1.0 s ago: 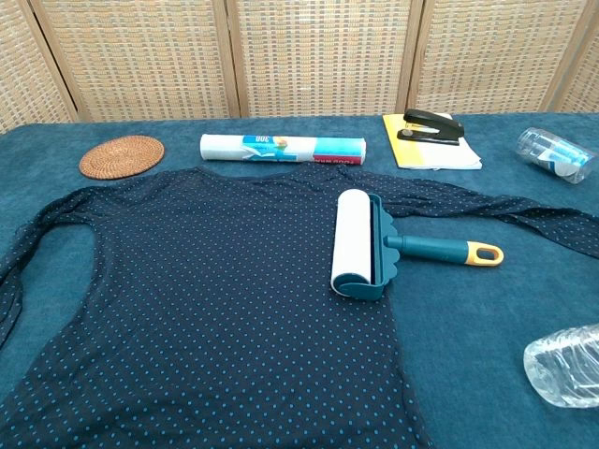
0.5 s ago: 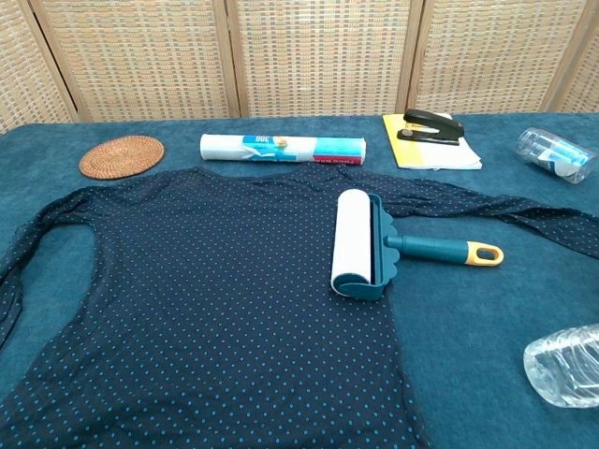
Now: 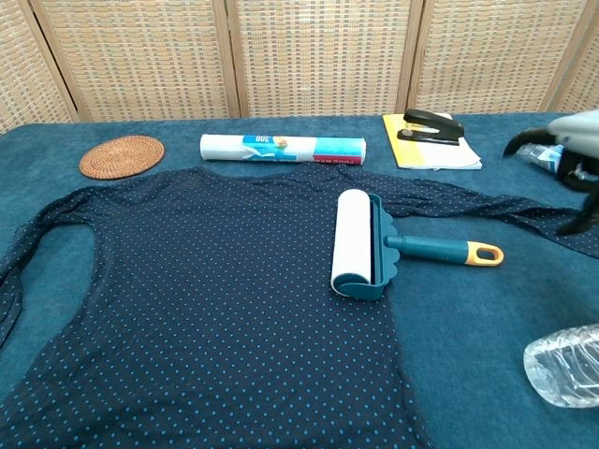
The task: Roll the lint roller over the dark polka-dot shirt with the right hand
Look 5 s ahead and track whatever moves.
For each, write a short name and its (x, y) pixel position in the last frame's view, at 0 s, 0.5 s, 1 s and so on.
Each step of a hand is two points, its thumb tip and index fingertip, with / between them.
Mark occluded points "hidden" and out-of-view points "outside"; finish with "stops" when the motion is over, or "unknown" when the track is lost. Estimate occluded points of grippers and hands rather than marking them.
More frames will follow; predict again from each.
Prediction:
teal lint roller with white roll: (386, 246) (386, 246) (386, 246) (384, 241) (367, 216) (362, 203) (343, 217) (288, 264) (259, 293) (334, 239) (380, 203)
right robot hand: (558, 232)/(505, 154) (496, 254)/(467, 206) (455, 263)/(438, 233) (447, 256)/(432, 230) (434, 207)/(413, 185) (415, 171)/(397, 161) (397, 183)/(376, 172) (339, 220)/(319, 210) (306, 246)/(285, 233) (369, 192)/(351, 179) (407, 157)/(392, 143)

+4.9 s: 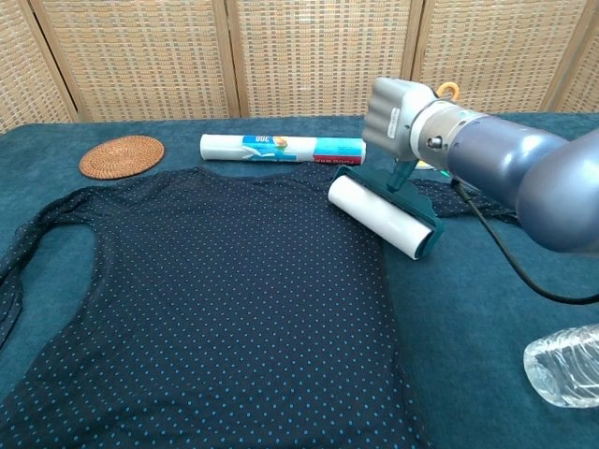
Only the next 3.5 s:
teal lint roller with white roll: (393, 195) (329, 239) (276, 287) (278, 293) (335, 239) (390, 198) (391, 208) (392, 213)
right robot hand: (420, 149)/(405, 136) (355, 192)/(339, 176) (304, 236)/(287, 218) (308, 244)/(290, 225) (363, 195)/(346, 176) (422, 154)/(396, 132) (462, 152)/(389, 108) (487, 152)/(386, 94)

